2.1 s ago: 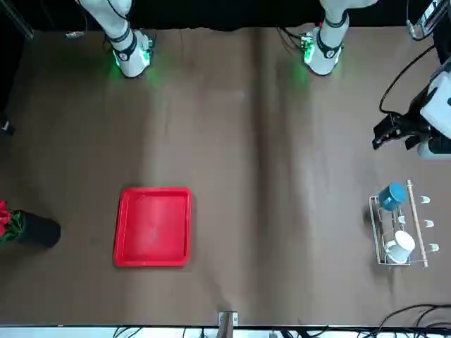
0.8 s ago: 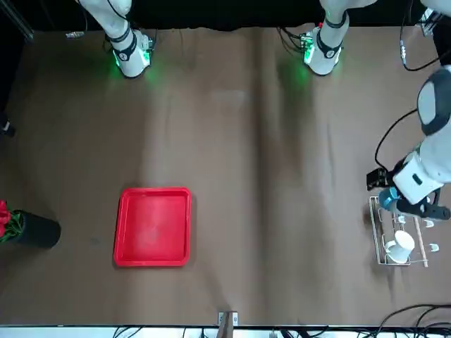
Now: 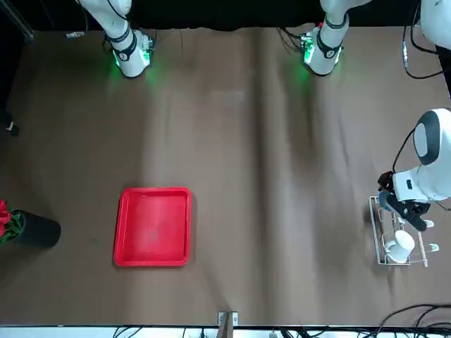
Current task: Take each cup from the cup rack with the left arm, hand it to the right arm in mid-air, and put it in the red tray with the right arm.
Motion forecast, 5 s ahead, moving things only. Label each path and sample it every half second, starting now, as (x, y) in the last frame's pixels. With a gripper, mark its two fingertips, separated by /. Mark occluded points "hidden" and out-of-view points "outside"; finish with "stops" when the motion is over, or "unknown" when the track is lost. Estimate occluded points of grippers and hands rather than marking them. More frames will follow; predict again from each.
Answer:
blue cup: (392, 196) (392, 196) (392, 196) hidden hidden hidden hidden hidden (396, 193) (377, 186) (343, 174)
left gripper: (18, 132)/(8, 136) (19, 132)/(10, 136) (21, 131)/(11, 135) (22, 131)/(12, 136) (23, 131)/(13, 136) (24, 131)/(14, 136) (24, 132)/(15, 137) (29, 133)/(19, 138) (37, 136)/(26, 139) (48, 138)/(34, 142) (66, 137)/(50, 144)
right gripper: (380, 182)/(384, 196) (381, 182)/(387, 196) (382, 182)/(388, 197) (382, 183)/(390, 198) (384, 184)/(393, 200) (385, 186)/(394, 202) (387, 188)/(395, 201) (389, 188)/(396, 200) (390, 186)/(398, 198) (374, 177)/(381, 190) (341, 162)/(349, 177)

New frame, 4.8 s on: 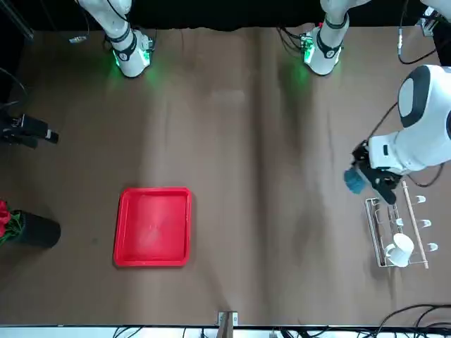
blue cup: (356, 180) (324, 166) (295, 155) (261, 141) (242, 128) (235, 131) (229, 136) (225, 138) (195, 165) (152, 190) (128, 208)
left gripper: (57, 138)/(38, 144) (79, 135)/(67, 144) (112, 135)/(103, 146) (137, 144)/(137, 155) (183, 140)/(182, 149) (205, 137)/(202, 146) (217, 129)/(215, 137) (219, 129)/(217, 135) (189, 158)/(187, 163) (151, 186)/(150, 190) (132, 204)/(130, 208)
right gripper: (354, 168)/(362, 182) (322, 153)/(330, 169) (294, 141)/(301, 158) (259, 126)/(266, 143) (242, 112)/(246, 131) (235, 115)/(240, 133) (227, 120)/(233, 138) (225, 121)/(231, 139) (234, 126)/(241, 146) (281, 156)/(297, 173) (324, 176)/(340, 193)

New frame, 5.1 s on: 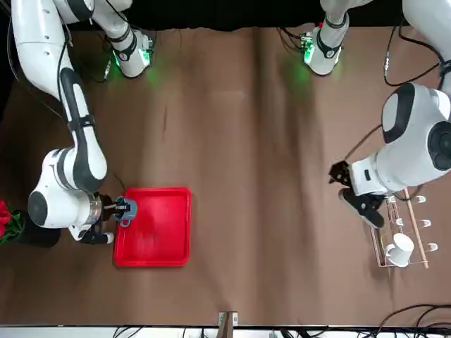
blue cup: (126, 211) (130, 215) (132, 219) stops
white cup: (400, 250) (400, 250) (400, 250) (400, 250) (400, 250) (400, 250) (400, 250) (401, 251) (400, 253) (401, 250) (394, 229)
left gripper: (130, 206)/(129, 210) (137, 209)/(134, 213) (141, 211)/(138, 216) (143, 210)/(140, 215) (141, 201)/(138, 206) (132, 189)/(130, 194) (115, 178)/(113, 182) (61, 158)/(55, 160) (30, 136)/(23, 137) (44, 133)/(38, 137) (44, 133)/(38, 137)
right gripper: (329, 177)/(344, 195) (357, 204)/(372, 222) (377, 226)/(393, 243) (389, 240)/(405, 255) (392, 243)/(407, 256) (393, 244)/(407, 256) (394, 244)/(406, 256) (395, 245)/(406, 256) (395, 248)/(405, 259) (395, 244)/(406, 256) (388, 221)/(399, 234)

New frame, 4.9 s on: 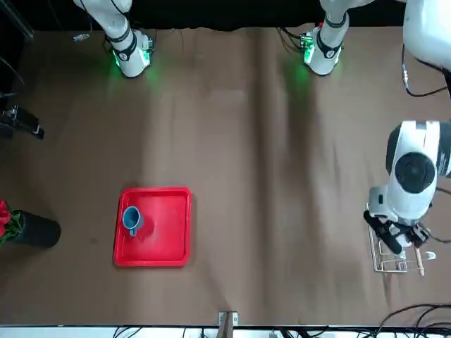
white cup: (400, 235) (361, 192) (310, 163) (265, 142) (230, 144) (213, 153) (210, 153) (207, 153) (204, 154) (205, 156) (205, 158)
left gripper: (44, 133)/(38, 137) (43, 134)/(37, 137) (45, 134)/(39, 137) (56, 129)/(45, 133) (77, 126)/(62, 135) (118, 127)/(112, 143) (146, 136)/(141, 149) (174, 144)/(170, 155) (195, 151)/(192, 160) (196, 152)/(194, 159) (197, 152)/(196, 158)
right gripper: (393, 227)/(404, 240) (355, 179)/(366, 195) (305, 152)/(315, 167) (261, 132)/(269, 149) (227, 137)/(234, 155) (208, 147)/(217, 164) (205, 148)/(215, 164) (203, 150)/(213, 165) (202, 152)/(212, 165) (205, 155)/(214, 167) (207, 158)/(215, 169)

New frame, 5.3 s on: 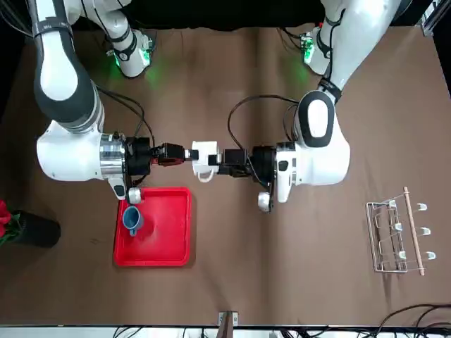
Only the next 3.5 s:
white cup: (205, 159) (189, 181) (175, 199) (164, 217) (161, 225) (164, 225) (167, 224) (168, 223)
left gripper: (198, 153)/(197, 158) (185, 175)/(184, 179) (174, 193)/(173, 198) (167, 210)/(165, 214) (166, 217)/(163, 222) (168, 218)/(166, 223) (166, 216)/(164, 221) (121, 200)/(118, 204)
right gripper: (209, 160)/(216, 170) (254, 178)/(270, 189) (307, 174)/(312, 185) (345, 163)/(345, 173) (363, 150)/(363, 158) (368, 140)/(369, 148) stops

